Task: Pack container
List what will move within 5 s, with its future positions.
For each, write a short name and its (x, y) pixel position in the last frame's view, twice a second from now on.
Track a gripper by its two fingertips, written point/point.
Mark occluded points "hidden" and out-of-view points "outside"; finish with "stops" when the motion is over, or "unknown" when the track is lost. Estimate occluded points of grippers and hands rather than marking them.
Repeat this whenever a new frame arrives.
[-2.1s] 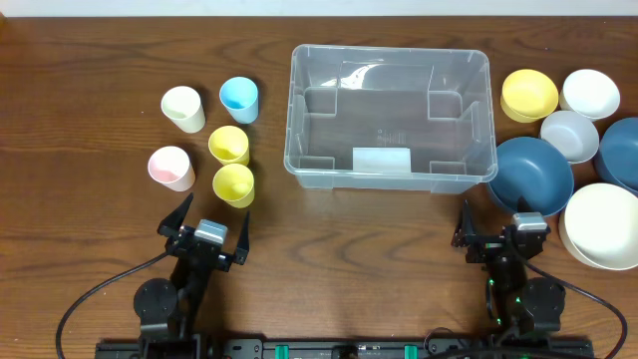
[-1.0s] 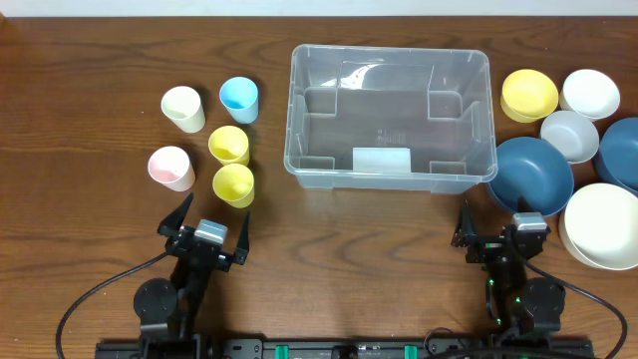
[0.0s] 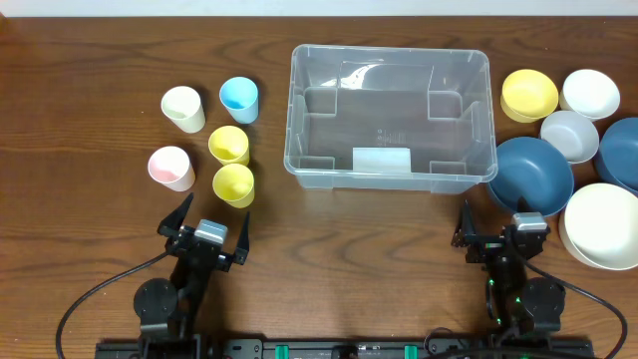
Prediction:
robot's right gripper: (463, 200)/(516, 199) (463, 200)/(516, 199) (465, 197)/(515, 198) (493, 204)/(557, 197) (517, 200)/(576, 218) (581, 188)/(628, 237) (558, 157)/(611, 195) (631, 222)/outside (607, 233)/(611, 286) (600, 238)/(599, 288) (598, 263)/(599, 292)

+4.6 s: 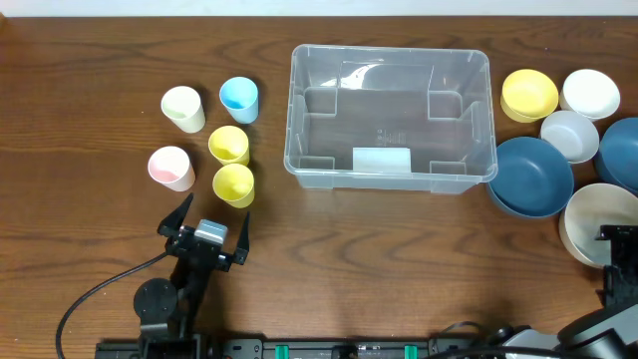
large cream bowl: (602, 226) (601, 237) (610, 247) (631, 256) (608, 174) (537, 59) (409, 80) (363, 111) (355, 123) (352, 126) (351, 129)
robot's right gripper: (598, 239)/(598, 289) (598, 267)/(599, 294) (593, 299)/(593, 299) (612, 318)/(612, 318) outside (502, 85)/(502, 85) (418, 111)/(418, 111) (393, 140)/(393, 140) (387, 149)/(387, 150) (374, 146)/(377, 149) (355, 136)/(394, 160)

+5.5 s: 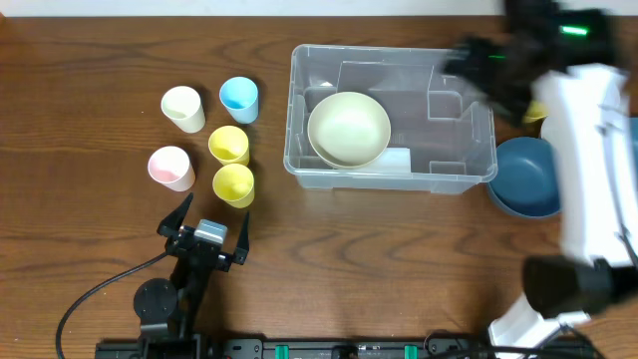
large blue bowl: (530, 177) (530, 177) (530, 177) (530, 177) (565, 178) (600, 179) (553, 71) (401, 68) (360, 95) (354, 120) (352, 130)
robot's right gripper: (447, 75)/(492, 113) (561, 149)/(605, 192) (553, 196)/(592, 234) (527, 210)/(561, 243) (549, 241)/(549, 241) (623, 222)/(623, 222) (584, 81)/(584, 81) (415, 86)/(415, 86) (393, 114)/(393, 114) (375, 119)/(396, 128) (374, 108)/(415, 124)

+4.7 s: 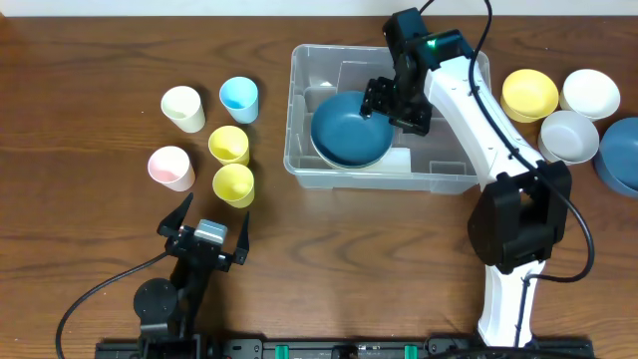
large blue bowl: (634, 158) (634, 158) (634, 158) (634, 158) (634, 158) (634, 158) (636, 164) (636, 185) (636, 96) (501, 53) (396, 76)
robot's right gripper: (366, 116)/(403, 131) (428, 77)/(477, 103) (634, 91)/outside outside outside outside (634, 203)/outside outside outside (504, 69)/(504, 69) (413, 106)/(413, 106)

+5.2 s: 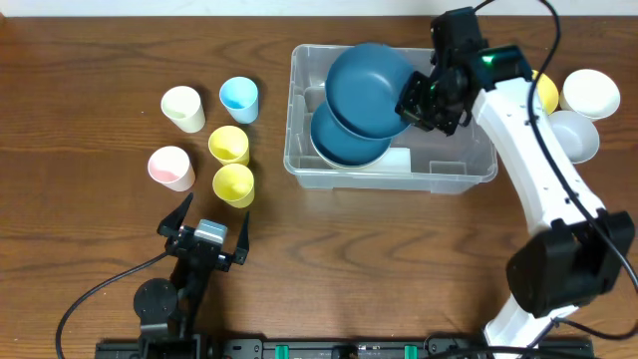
large blue bowl: (372, 91) (364, 105) (356, 120) (352, 127) stops
small grey bowl: (569, 137) (569, 137) (569, 137) (569, 137) (569, 137) (569, 137) (569, 137) (570, 158) (627, 104) (533, 38) (472, 52)
robot's right gripper: (405, 118)/(405, 118) (389, 130)/(392, 131) (366, 116)/(408, 138) (477, 61)/(515, 101) (595, 121)/(627, 166) (585, 159)/(612, 200) (576, 158)/(601, 198) (574, 185)/(581, 197) (636, 155)/(636, 155) (572, 31)/(572, 31) (470, 83)/(470, 83)

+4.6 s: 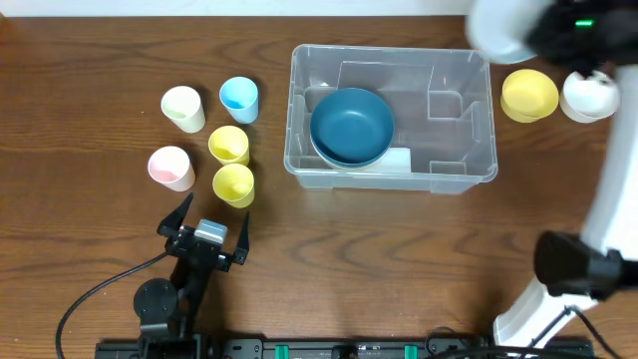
small grey bowl: (506, 24) (463, 59) (431, 90) (423, 105) (430, 107) stops
robot's right gripper: (530, 41)/(530, 41) (468, 88)/(468, 88) (453, 109)/(453, 109) (447, 112)/(450, 114) (441, 108)/(450, 114) (462, 16)/(494, 45) (560, 69)/(596, 106) (536, 98)/(568, 131) (540, 121)/(568, 155) (541, 119)/(567, 153) (539, 113)/(563, 147)

